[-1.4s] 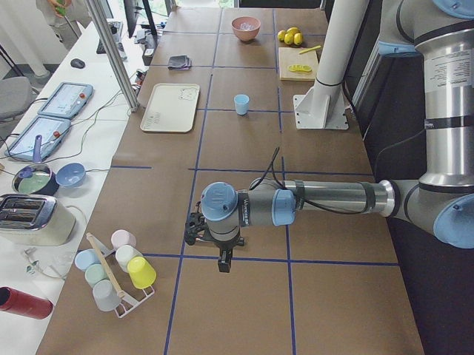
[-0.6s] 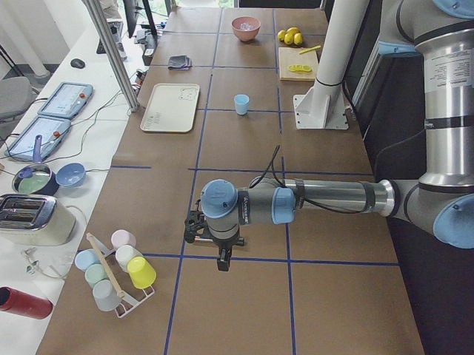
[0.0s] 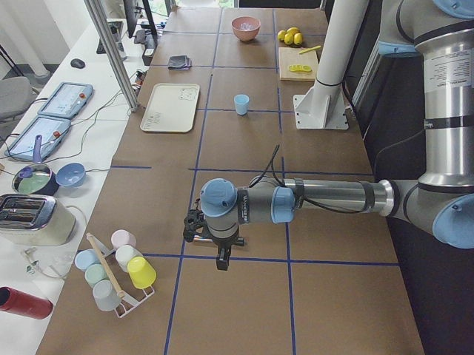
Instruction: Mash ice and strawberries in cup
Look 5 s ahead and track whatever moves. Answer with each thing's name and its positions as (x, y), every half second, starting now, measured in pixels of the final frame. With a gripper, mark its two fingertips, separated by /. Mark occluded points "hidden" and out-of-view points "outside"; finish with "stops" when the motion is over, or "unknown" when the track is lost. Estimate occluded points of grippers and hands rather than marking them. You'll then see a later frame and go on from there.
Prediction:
clear ice cube: (243, 27) (243, 27) (243, 27) (243, 27) (243, 27) (243, 27) (243, 27) (243, 27) (235, 22) (231, 31) (233, 52)
robot's right gripper: (243, 3)/outside (241, 3)/outside (238, 12)/(235, 7) (240, 22)/(238, 15) (243, 26)/(240, 20) (245, 28)/(242, 22) (246, 29)/(243, 25) (245, 29)/(244, 26) (236, 23)/(235, 20) (229, 23)/(228, 20) (225, 48)/(224, 45)

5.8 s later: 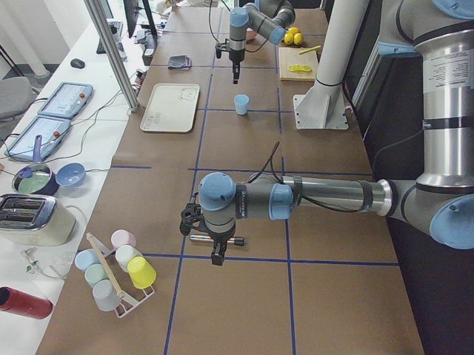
clear ice cube: (236, 84) (242, 91) (243, 93) (243, 95) hidden hidden hidden hidden hidden hidden hidden
robot's right gripper: (237, 86)/(237, 83) (243, 94)/(243, 90) (243, 94)/(243, 91) (243, 96)/(243, 89) (233, 84)/(233, 75) (228, 49)/(225, 42) (237, 26)/(230, 20) (250, 18)/(240, 14) (250, 23)/(241, 19) (252, 28)/(243, 25) (253, 29)/(246, 27)

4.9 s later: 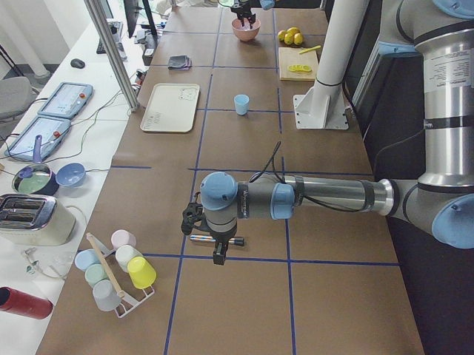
robot's right gripper: (253, 29)/(245, 27) (254, 30)/(248, 28) (253, 30)/(250, 29) (251, 29)/(249, 29) (241, 27)/(239, 26) (230, 44)/(229, 42) (232, 66)/(232, 64) (236, 93)/(236, 90) (240, 98)/(240, 95) (241, 100)/(241, 91) (239, 99)/(240, 88)

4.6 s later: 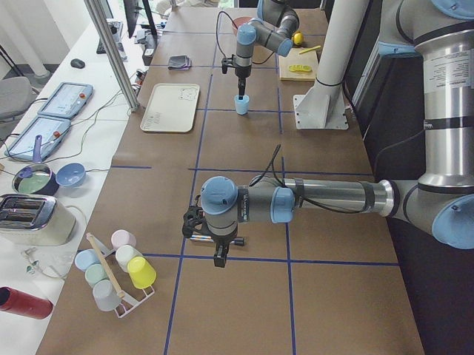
robot's right gripper: (241, 100)/(241, 90) (237, 96)/(238, 86) (226, 72)/(226, 63) (224, 43)/(220, 35) (236, 22)/(229, 15) (247, 20)/(241, 15) (251, 23)/(245, 17) (252, 25)/(246, 20) stops

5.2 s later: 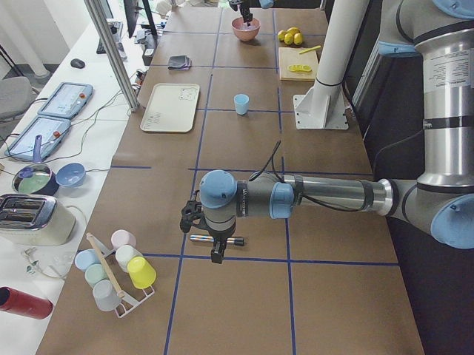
clear ice cube: (247, 27) (247, 24) (246, 21) (244, 22) (236, 33) (228, 45) (231, 68) (237, 89) (239, 92) (240, 95) (241, 98)
robot's right gripper: (251, 26)/(248, 23) (250, 25)/(248, 24) (249, 24)/(247, 22) (246, 17)/(244, 15) (230, 18)/(229, 17) (226, 43)/(226, 41) (232, 71)/(232, 69) (239, 90)/(239, 88) (243, 96)/(243, 93) (244, 98)/(244, 90) (224, 79)/(226, 69)

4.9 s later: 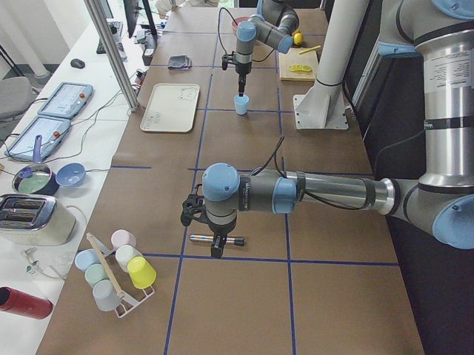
robot's left gripper: (219, 253)/(226, 226) (211, 249)/(220, 223) (199, 239)/(210, 215) (194, 227)/(207, 205) (201, 200)/(210, 179) (215, 191)/(221, 172) (230, 191)/(234, 174) (233, 198)/(237, 181) (236, 202)/(240, 185) (237, 200)/(240, 190) (239, 188)/(240, 182)
robot's right gripper: (229, 85)/(230, 75) (213, 47)/(212, 38) (222, 13)/(218, 6) (245, 2)/outside (252, 3)/outside stops

